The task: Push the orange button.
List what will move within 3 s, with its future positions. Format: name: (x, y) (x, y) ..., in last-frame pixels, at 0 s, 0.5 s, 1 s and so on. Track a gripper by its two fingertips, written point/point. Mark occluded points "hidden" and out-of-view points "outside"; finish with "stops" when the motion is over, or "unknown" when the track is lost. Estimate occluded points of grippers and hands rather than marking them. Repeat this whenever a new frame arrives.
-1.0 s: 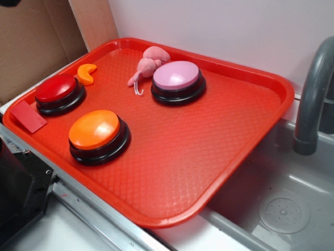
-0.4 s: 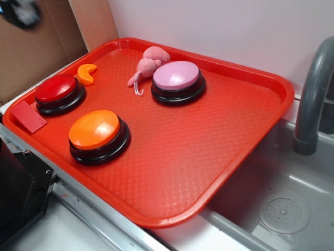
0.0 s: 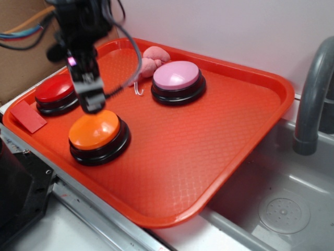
robot's right gripper: (83, 76)/(96, 103) (94, 114)/(103, 143) (101, 114)/(110, 142) (80, 87)/(91, 116) (66, 78)/(78, 105) (58, 77)/(74, 101) (61, 75)/(78, 96)

